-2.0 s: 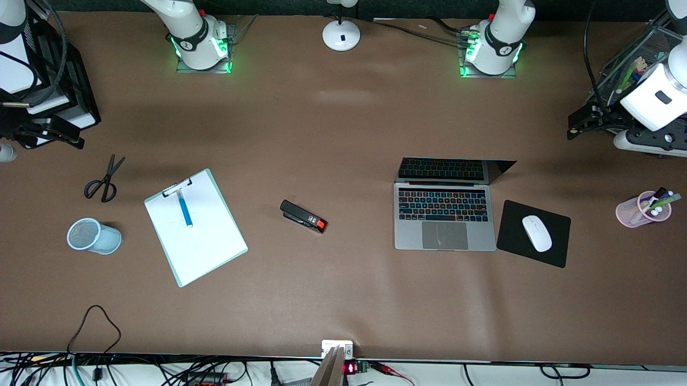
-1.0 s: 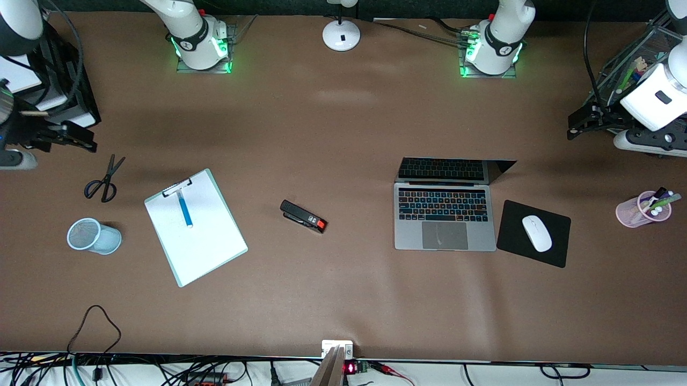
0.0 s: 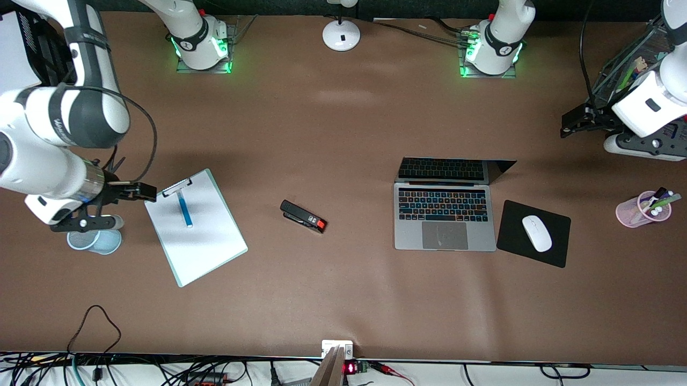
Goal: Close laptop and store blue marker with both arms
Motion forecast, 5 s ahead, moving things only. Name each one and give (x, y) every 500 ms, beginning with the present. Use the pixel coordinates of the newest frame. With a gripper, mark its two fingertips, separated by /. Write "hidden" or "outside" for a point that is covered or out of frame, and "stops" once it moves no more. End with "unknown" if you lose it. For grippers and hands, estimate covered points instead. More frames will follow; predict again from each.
robot's left gripper: (562, 134)/(602, 140) (555, 131)/(577, 134) (541, 120)/(541, 120) (491, 116)/(492, 116) (466, 137)/(466, 137) (459, 159)/(460, 159) (459, 183)/(459, 183) (454, 207)/(455, 207) (447, 222)/(447, 222) (442, 231)/(442, 231) (441, 233)/(442, 233)
robot's right gripper: (119, 201)/(154, 199) (148, 214)/(180, 210) (158, 224)/(189, 216) (162, 233)/(190, 221) (167, 232)/(192, 222) (175, 231)/(196, 221) (179, 229)/(193, 223) (178, 228)/(193, 222) stops

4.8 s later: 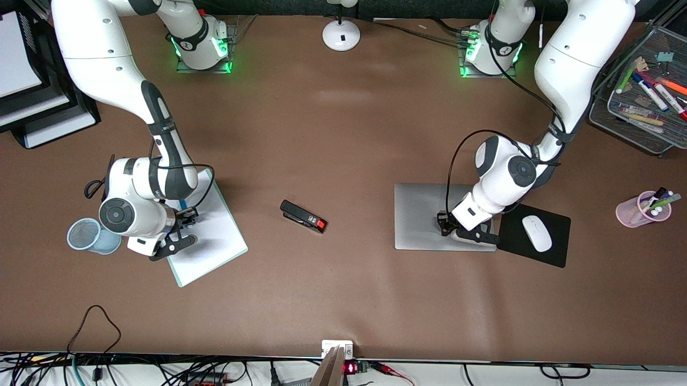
blue marker: (185, 208) (185, 208) (178, 212) (163, 215) (129, 219) (87, 226) (52, 220) (40, 209) (53, 218) (63, 222) (70, 222)
robot's left gripper: (441, 233)/(442, 233) (443, 234)/(443, 234) (454, 224)/(454, 224) (462, 195)/(480, 198) (474, 176)/(507, 182) (510, 140)/(550, 147) (556, 131)/(599, 136) stops
robot's right gripper: (182, 226)/(193, 221) (185, 224)/(190, 221) (185, 226)/(191, 224) (167, 236)/(173, 233) (133, 235)/(140, 232) (92, 233)/(98, 227) (55, 224)/(61, 218) (44, 211)/(49, 204) (60, 219)/(64, 213) (62, 226)/(65, 219) (71, 222)/(74, 216)

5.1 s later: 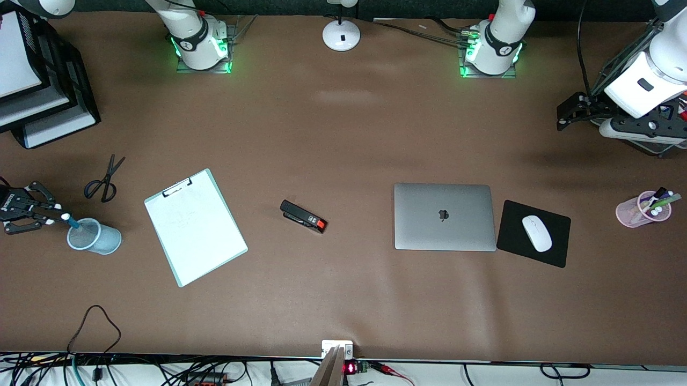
blue marker: (72, 222) (76, 225) (79, 228) (84, 231) (88, 232) (90, 232) (93, 232) stops
robot's right gripper: (73, 222)/(76, 216) (79, 224)/(81, 218) (78, 230)/(81, 224) (88, 231)/(90, 226) (90, 232)/(92, 227) (90, 234)/(92, 228) (94, 231)/(97, 225) (80, 241)/(92, 214) (66, 235)/(78, 204) (54, 231)/(67, 196) (68, 231)/(81, 193)

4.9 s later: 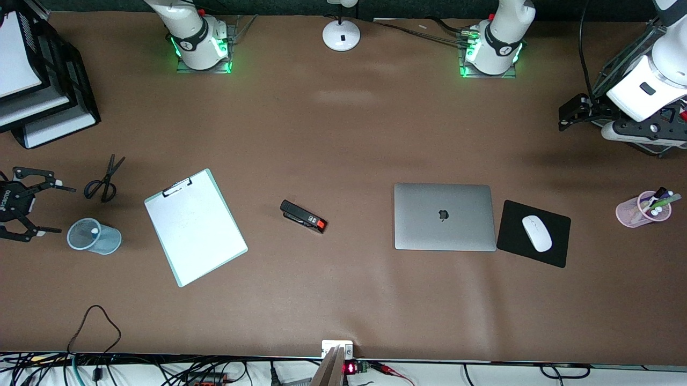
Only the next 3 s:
robot's right gripper: (65, 230)/(77, 193) (86, 227)/(105, 191) (104, 199)/(134, 177) (103, 171)/(139, 167) (41, 147)/(84, 148) (34, 162)/(78, 163) (29, 158)/(72, 159)

